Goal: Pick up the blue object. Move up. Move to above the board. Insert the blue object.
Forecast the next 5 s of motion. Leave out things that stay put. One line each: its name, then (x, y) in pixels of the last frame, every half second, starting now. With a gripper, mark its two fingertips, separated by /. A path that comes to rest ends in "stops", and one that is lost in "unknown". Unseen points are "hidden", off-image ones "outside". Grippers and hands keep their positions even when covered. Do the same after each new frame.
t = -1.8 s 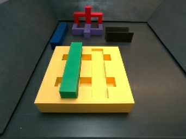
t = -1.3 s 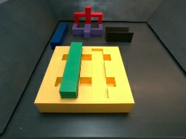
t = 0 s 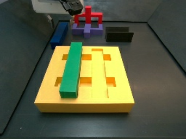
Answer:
long blue block: (60, 35) (60, 35) (60, 35) (60, 35) (60, 35) (61, 35) (61, 34) (61, 33) (59, 31) (55, 15) (53, 5)
robot gripper: (53, 28)/(71, 29) (53, 35)/(72, 36) (55, 37)/(72, 39) (54, 37)/(72, 39) (53, 37)/(71, 39) (56, 35)/(68, 37) (57, 34)/(67, 35) (57, 33)/(66, 35) (54, 31)/(64, 32) (51, 14)/(61, 15) (49, 3)/(60, 4)

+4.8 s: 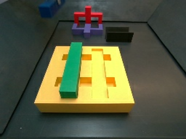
long blue block: (53, 5) hidden hidden hidden hidden (108, 8) (106, 36) (102, 49) (99, 62) (98, 68) (98, 69)
robot gripper: (49, 3)/(60, 4) outside outside outside outside outside (95, 35)/(115, 35) (92, 47)/(111, 47) (90, 59)/(107, 60) (89, 65)/(106, 65) (90, 66)/(106, 66)

